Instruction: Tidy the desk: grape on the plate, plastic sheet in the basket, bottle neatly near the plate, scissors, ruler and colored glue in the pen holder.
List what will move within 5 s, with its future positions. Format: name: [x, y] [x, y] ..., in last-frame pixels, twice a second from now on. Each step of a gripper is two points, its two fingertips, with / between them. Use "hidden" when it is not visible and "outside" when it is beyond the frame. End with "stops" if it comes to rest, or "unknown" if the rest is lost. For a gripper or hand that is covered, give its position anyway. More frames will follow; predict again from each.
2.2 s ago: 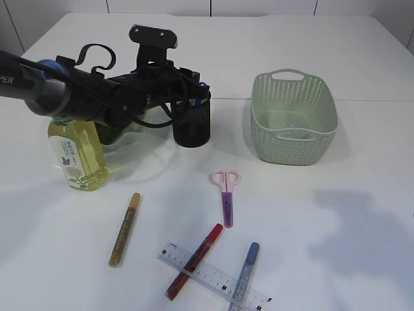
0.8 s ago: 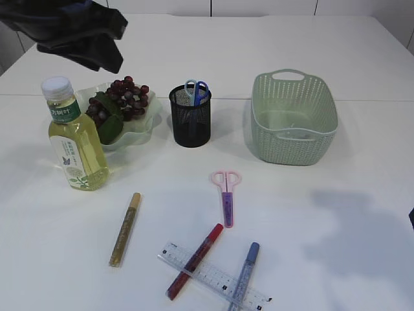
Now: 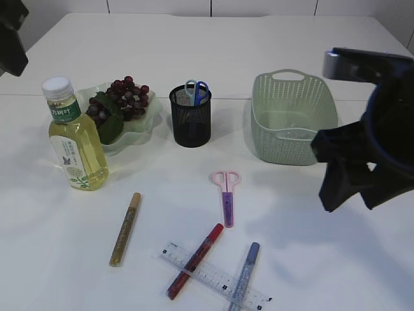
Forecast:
robot's left gripper: outside/[16, 64] outside outside outside stops
robot's right gripper: [329, 204]/[366, 202] [275, 179]/[308, 179] [233, 176]/[262, 177] [219, 175]/[247, 175] [212, 183]/[237, 183] [212, 180]/[237, 181] [206, 184]/[231, 184] [212, 194]/[237, 193] [214, 199]/[240, 198] [215, 203]/[240, 201] [216, 206]/[241, 204]

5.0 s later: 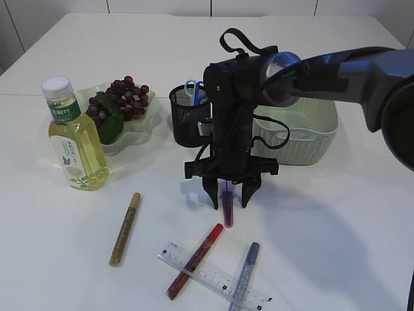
pink scissors with purple sheath: [226, 196] [228, 196] [229, 196] [230, 196] [230, 196] [230, 197] [228, 196] [223, 189] [215, 176] [205, 141] [199, 108]
robot's right gripper: [216, 206]/[241, 204] [216, 206]/[241, 204] [224, 205]/[235, 204] [225, 205]/[235, 204] [225, 205]/[235, 204] [225, 205]/[235, 203] [223, 207]/[233, 204] [220, 197]/[230, 194] [209, 183]/[219, 180] [198, 139]/[207, 135] [199, 123]/[208, 118]

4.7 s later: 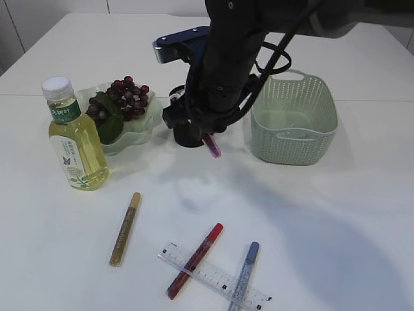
pink scissors with purple sheath: [201, 128] [198, 96] [203, 51] [196, 55] [189, 60] [189, 64] [189, 64] [189, 95] [190, 113] stops
robot's right gripper: [197, 135]/[206, 130] [199, 114]/[208, 108] [202, 63]/[211, 59] [188, 61]/[197, 58] [185, 70]/[193, 68] [184, 73]/[193, 71] [184, 73]/[193, 70] [184, 76]/[194, 73] [184, 83]/[198, 79] [199, 58]/[216, 54] [230, 107]/[255, 99]

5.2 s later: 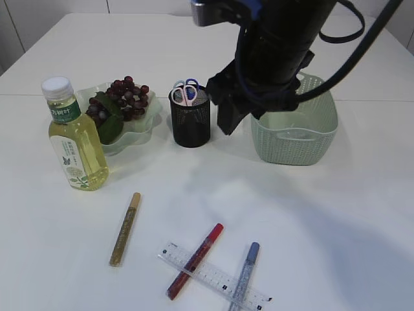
robot's right gripper: [224, 129]/[250, 115] [205, 168]/[231, 151] [238, 255]/[262, 231] [204, 274]/[223, 242] [202, 282]/[220, 251] [205, 292]/[222, 261] [202, 297]/[220, 266] [203, 298]/[221, 268] [205, 301]/[223, 270] [206, 304]/[224, 274] [208, 304]/[223, 277]

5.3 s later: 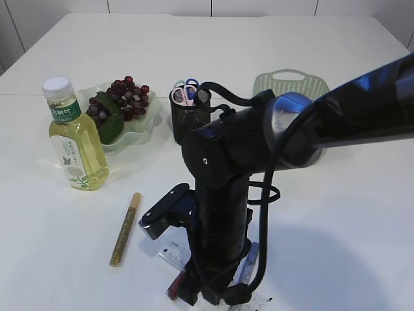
clear plastic ruler: [214, 277] [204, 266] [197, 252] [191, 215] [192, 157] [194, 95] [197, 32] [187, 48] [189, 60] [189, 69] [189, 71]
robot's right gripper: [209, 305]/[223, 282] [202, 288]/[213, 270] [198, 278]/[210, 261] [191, 245]/[205, 228] [182, 172]/[197, 159] [187, 78]/[204, 69] [187, 42]/[204, 35] [173, 54]/[189, 49] [181, 64]/[195, 60] [179, 72]/[194, 68] [180, 71]/[194, 67]

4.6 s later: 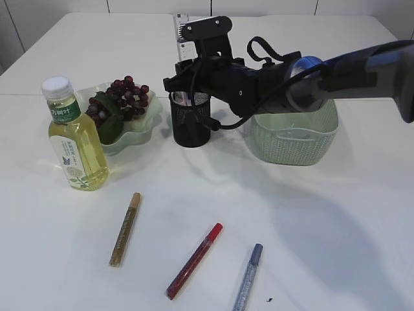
clear plastic ruler: [189, 71] [189, 72] [188, 92] [184, 105] stops
robot's left gripper: outside outside outside outside outside outside outside outside [86, 156]/[107, 159] [113, 197]/[131, 199] [103, 196]/[122, 197]
robot's right gripper: [180, 71]/[194, 67] [180, 72]/[194, 68] [176, 82]/[197, 75] [174, 51]/[197, 45] [196, 50]/[222, 42] [239, 77]/[269, 71] [282, 74]/[317, 70] [360, 178]/[397, 170] [357, 210]/[392, 200] stops

